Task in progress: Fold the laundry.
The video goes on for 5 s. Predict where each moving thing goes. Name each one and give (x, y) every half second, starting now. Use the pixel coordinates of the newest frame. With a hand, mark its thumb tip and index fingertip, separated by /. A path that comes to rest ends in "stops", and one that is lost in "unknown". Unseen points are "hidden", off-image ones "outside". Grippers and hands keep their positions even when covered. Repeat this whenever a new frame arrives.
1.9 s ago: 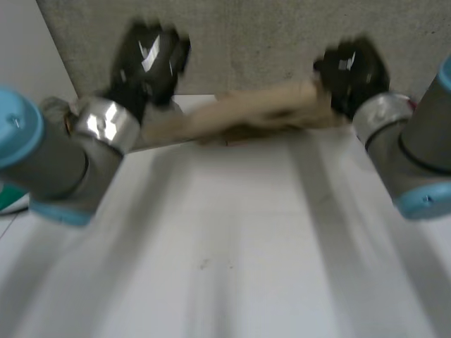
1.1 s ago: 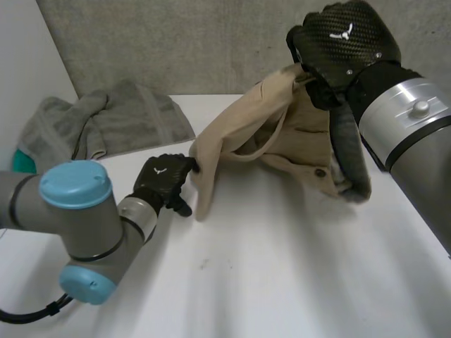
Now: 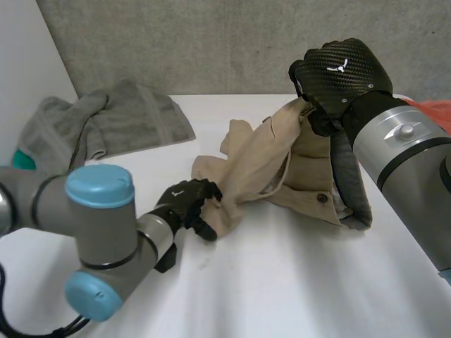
khaki shorts: (287, 169) (287, 169) (286, 174) (278, 169) (259, 158) (241, 146) (243, 177) (243, 175) (246, 182) (257, 223) (257, 184)
left robot hand: (213, 237)/(220, 197) (215, 227)/(219, 210) (217, 234)/(222, 210) (213, 196)/(214, 175) (184, 117)/(180, 100) (156, 39)/(146, 25) (161, 163)/(169, 113) (171, 256)/(186, 207) (178, 237)/(190, 210) (161, 283)/(183, 241) (181, 158)/(194, 102)
right robot hand: (313, 119)/(300, 96) (321, 109)/(309, 87) (317, 120)/(306, 97) (320, 115)/(311, 89) (327, 102)/(323, 67) (333, 89)/(335, 46) (354, 205)/(332, 159) (335, 216)/(311, 182) (346, 214)/(322, 187) (381, 249)/(348, 218) (338, 162)/(321, 120)

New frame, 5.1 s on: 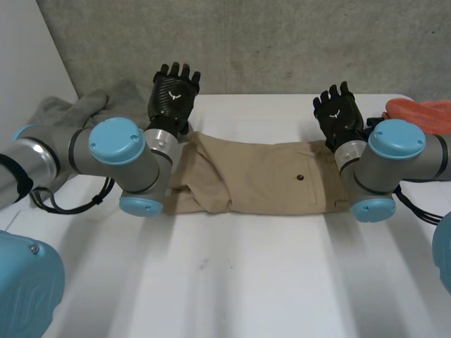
khaki shorts: (257, 176) (259, 177) (284, 178) (277, 183) (260, 188) (245, 191) (243, 191) (242, 191) (296, 142) (364, 82) (419, 107)
left robot hand: (185, 132)/(197, 74) (187, 179)/(203, 117) (179, 185)/(195, 120) (192, 195)/(206, 134) (210, 209)/(222, 152) (228, 210)/(244, 152) (248, 161)/(289, 83) (256, 167)/(302, 86) (255, 161)/(301, 80) (253, 150)/(298, 67) (258, 155)/(302, 74)
right robot hand: (329, 144)/(316, 101) (348, 197)/(336, 170) (389, 178)/(374, 153) (362, 183)/(346, 150) (317, 197)/(300, 156) (281, 213)/(263, 162) (287, 231)/(261, 172) (276, 235)/(250, 174) (331, 170)/(312, 122) (403, 89)/(394, 58) outside

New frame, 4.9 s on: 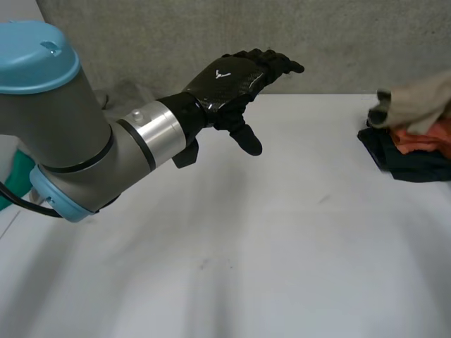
khaki shorts: (420, 102) (416, 117) stops
gray towel: (100, 130) (100, 130) (100, 130) (100, 130) (100, 130) (103, 128) (138, 135) (236, 184) (245, 194) (245, 194) (247, 163)
left robot hand: (257, 151)/(302, 69) (259, 154)/(303, 72) (198, 142)/(235, 66) (74, 143)/(91, 94) (60, 160)/(73, 116) (64, 161)/(70, 132) (109, 147)/(117, 119) (262, 204)/(270, 174) (153, 158)/(166, 92) (136, 180)/(151, 119) (152, 185)/(165, 132)
right robot hand: outside outside outside (333, 201)/(298, 143) (332, 219)/(298, 161) (332, 226)/(298, 169) (337, 223)/(304, 164) (355, 209)/(331, 149) (316, 230)/(286, 162) (250, 246)/(225, 213) (263, 147)/(242, 126)

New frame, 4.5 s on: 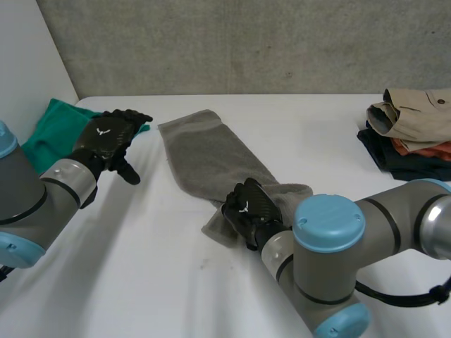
gray towel: (245, 194) (247, 163) (249, 132) (243, 106) (282, 144) (236, 183) (242, 174) (249, 165) (252, 163) (234, 158) (233, 158)
left robot hand: (136, 180)/(151, 119) (152, 185)/(165, 132) (167, 189)/(179, 145) (185, 199)/(195, 153) (133, 134)/(137, 118) (97, 146)/(104, 132) (110, 156)/(116, 137) (123, 165)/(129, 142) (123, 166)/(129, 143) (62, 119)/(68, 96) (73, 137)/(83, 112)
right robot hand: (250, 246)/(225, 213) (263, 147)/(242, 126) (277, 49)/(258, 38) outside (373, 8)/(356, 8) (391, 140)/(371, 113) (376, 174)/(354, 140) (360, 208)/(337, 167) (331, 210)/(309, 177) outside outside

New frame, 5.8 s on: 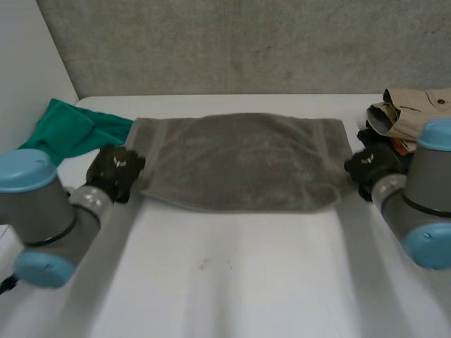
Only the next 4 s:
gray towel: (241, 162) (246, 212) (261, 220) (278, 218) (296, 216) (247, 213) (241, 224) (243, 222) (236, 218)
left robot hand: (127, 197)/(142, 166) (128, 192)/(145, 162) (133, 196)/(151, 157) (139, 202)/(157, 152) (145, 208)/(163, 146) (134, 199)/(150, 134) (168, 194)/(191, 126) (219, 215)/(234, 158) (158, 230)/(173, 163)
right robot hand: (364, 195)/(348, 170) (384, 200)/(369, 174) (406, 203)/(394, 179) (428, 205)/(420, 183) (450, 208)/(446, 187) (211, 213)/(192, 188) (286, 238)/(253, 175) (311, 248)/(294, 208) (313, 222)/(295, 187)

